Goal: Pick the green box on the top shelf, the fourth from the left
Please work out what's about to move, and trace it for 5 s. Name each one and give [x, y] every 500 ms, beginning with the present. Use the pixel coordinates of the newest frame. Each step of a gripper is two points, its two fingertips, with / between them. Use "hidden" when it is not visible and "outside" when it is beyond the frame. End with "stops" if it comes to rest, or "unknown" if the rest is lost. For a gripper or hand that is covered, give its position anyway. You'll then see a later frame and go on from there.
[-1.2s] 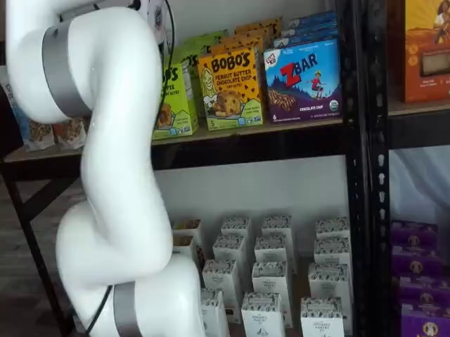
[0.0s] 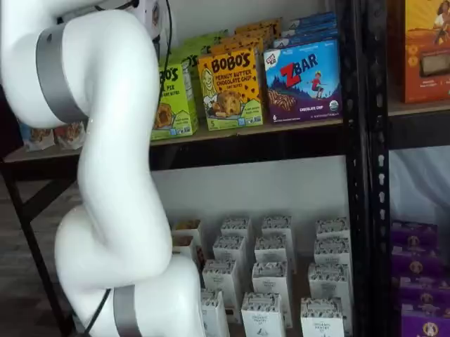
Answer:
robot gripper: [136, 62]/[153, 62] [140, 60]/[157, 60] [146, 59]/[162, 59] [151, 60]/[167, 60] [154, 64]/[170, 64] [156, 70]/[170, 69] [157, 75]/[168, 73] [158, 76]/[165, 73] [157, 75]/[164, 73] stops

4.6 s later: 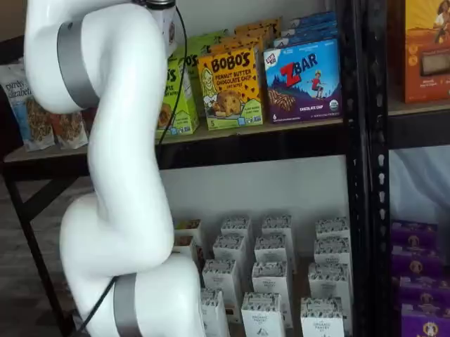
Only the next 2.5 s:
green Bobo's apple pie box: [167, 98] [167, 96] [165, 93] [159, 91] [149, 91] [146, 101]
robot gripper: [157, 74]/[164, 72] [156, 72]/[163, 69] [153, 69]/[160, 67] [148, 66]/[155, 63] [140, 65]/[148, 62] [136, 73]/[144, 70]

